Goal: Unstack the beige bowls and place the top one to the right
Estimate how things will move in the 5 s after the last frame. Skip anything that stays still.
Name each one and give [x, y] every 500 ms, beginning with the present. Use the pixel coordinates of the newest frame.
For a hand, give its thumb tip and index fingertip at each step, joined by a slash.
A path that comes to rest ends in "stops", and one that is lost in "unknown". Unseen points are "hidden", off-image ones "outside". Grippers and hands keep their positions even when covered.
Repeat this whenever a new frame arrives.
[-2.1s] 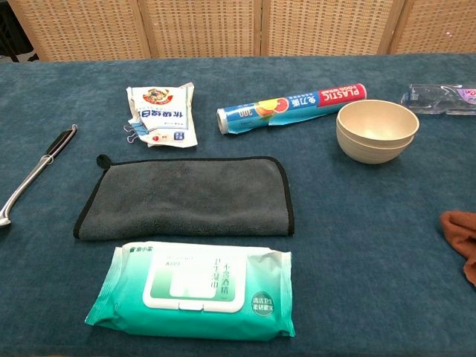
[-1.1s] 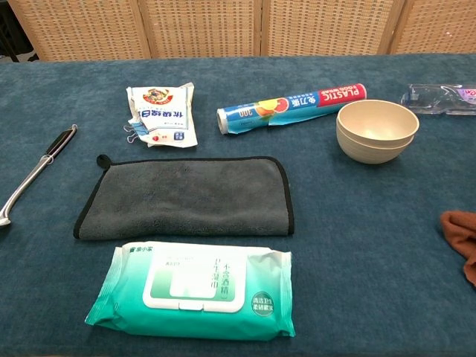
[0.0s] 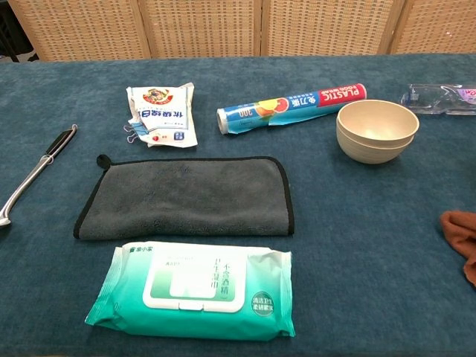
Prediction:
five-fingered robot hand: outside [475, 148]/[455, 100] [436, 148]/[416, 106] [419, 151]/[402, 113] [413, 154]/[398, 121] [411, 156]/[401, 128] [411, 152]/[402, 127] [410, 143]/[405, 127] [410, 142]/[407, 128] [410, 146]/[409, 132] [409, 148]/[411, 135]

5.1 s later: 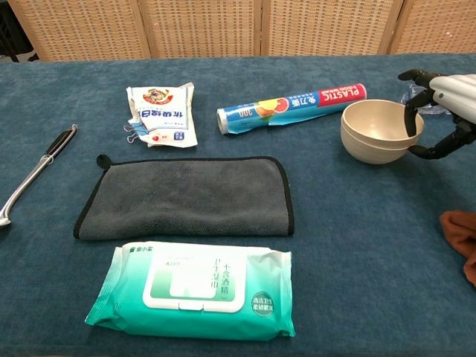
beige bowl: [383, 126] [397, 120] [397, 111] [406, 97] [425, 83] [452, 78] [470, 90] [472, 121] [472, 141] stops
five-fingered robot hand: [409, 148]/[411, 135] [410, 149]/[416, 135] [409, 140]/[415, 126] [416, 122]/[422, 107] [437, 109]/[443, 94] [469, 106]/[471, 90] outside outside outside outside outside

